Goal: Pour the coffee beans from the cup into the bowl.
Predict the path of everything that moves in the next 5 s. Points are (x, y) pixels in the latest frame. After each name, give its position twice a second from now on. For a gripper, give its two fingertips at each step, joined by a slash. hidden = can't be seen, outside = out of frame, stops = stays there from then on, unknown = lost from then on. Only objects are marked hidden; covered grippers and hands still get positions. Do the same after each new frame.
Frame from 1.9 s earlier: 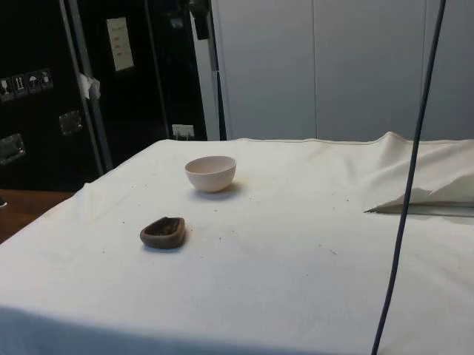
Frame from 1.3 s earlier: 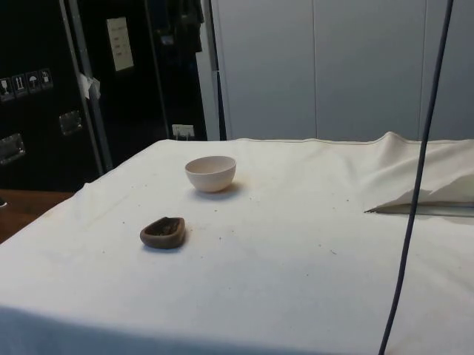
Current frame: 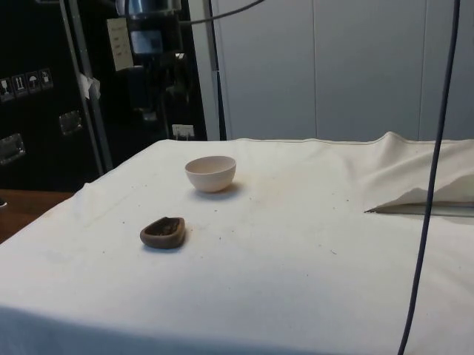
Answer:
black robot gripper: (151, 130)/(180, 110) (153, 164)/(179, 145) (151, 188)/(173, 164) (144, 210)/(167, 183) (136, 233)/(161, 202) (137, 245)/(162, 215) (140, 251)/(164, 224) (146, 250)/(169, 224) (150, 251)/(172, 225) (156, 247)/(170, 228) (160, 243)/(168, 230)

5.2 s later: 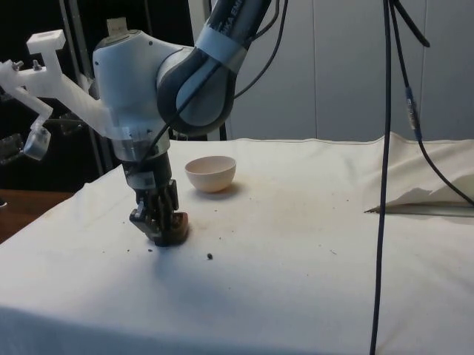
brown wooden cup: (168, 229) (164, 214) (162, 188) (163, 164) (167, 150) (170, 139) (171, 132) (176, 131) (181, 131) (189, 132) (195, 134)
black robot gripper: (160, 243)/(168, 230) (157, 230)/(164, 217) (154, 204)/(162, 192) (155, 179)/(164, 169) (160, 164)/(168, 155) (162, 152)/(171, 144) (162, 143)/(173, 136) (168, 141)/(178, 134) (173, 139)/(184, 133) (181, 139)/(192, 133) (188, 138)/(198, 133)

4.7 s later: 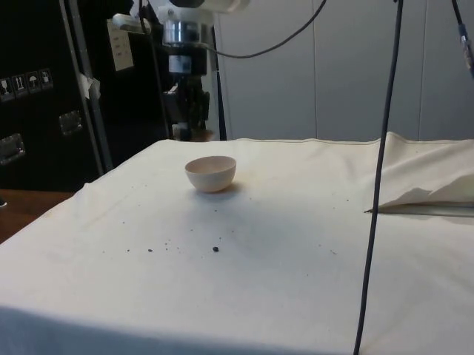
brown wooden cup: (193, 133) (196, 134) (198, 135) (195, 134) (195, 135) (194, 137) (194, 136) (195, 132) (195, 127) (197, 123) (199, 127)
black robot gripper: (186, 139)/(196, 133) (189, 138)/(199, 134) (191, 136)/(201, 134) (188, 133)/(199, 133) (188, 131)/(199, 133) (187, 130)/(199, 134) (186, 128)/(199, 133) (188, 122)/(201, 129) (188, 114)/(201, 123) (190, 109)/(203, 120) (192, 110)/(205, 123)

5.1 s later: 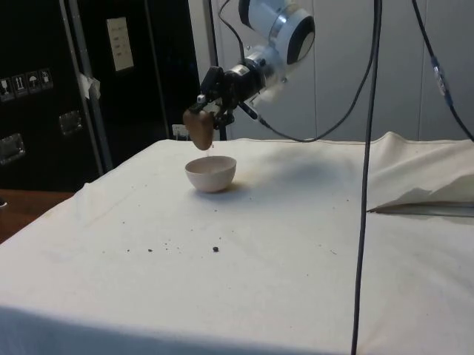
brown wooden cup: (199, 128) (200, 120) (201, 113) (201, 107) (201, 102) (201, 108) (202, 117) (203, 126) (203, 133) (201, 135) (198, 136)
black robot gripper: (192, 111)/(205, 124) (193, 102)/(206, 117) (195, 93)/(207, 110) (195, 87)/(208, 104) (196, 81)/(208, 99) (196, 87)/(208, 105) (196, 97)/(209, 113) (198, 108)/(210, 121) (199, 116)/(210, 127) (197, 119)/(208, 129) (194, 120)/(206, 130)

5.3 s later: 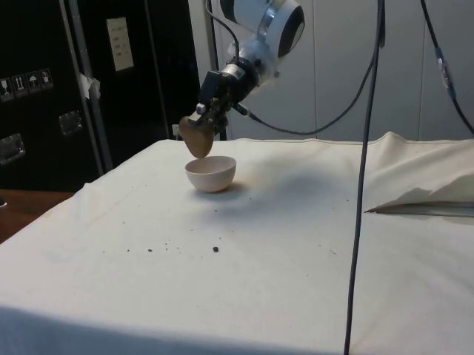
brown wooden cup: (197, 136) (194, 141) (191, 149) (188, 156) (185, 163) (182, 169) (180, 176) (179, 182) (179, 188) (172, 192) (166, 196)
black robot gripper: (193, 121)/(204, 130) (190, 128)/(201, 136) (185, 139)/(198, 144) (182, 149)/(194, 151) (180, 157)/(190, 158) (177, 166)/(187, 166) (175, 174)/(184, 172) (175, 181)/(183, 179) (175, 190)/(182, 185) (169, 196)/(175, 190) (162, 202)/(168, 195)

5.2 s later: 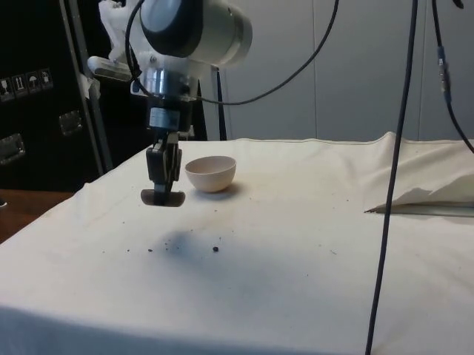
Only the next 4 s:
brown wooden cup: (163, 197) (166, 202) (168, 206) (172, 207) (173, 212) (173, 219) (172, 225) stops
black robot gripper: (160, 204)/(165, 197) (163, 210)/(167, 202) (167, 216)/(170, 206) (171, 219)/(173, 209) (172, 225)/(173, 213) (172, 233)/(173, 219) (172, 241)/(173, 220) (167, 231)/(170, 203) (164, 211)/(168, 184)

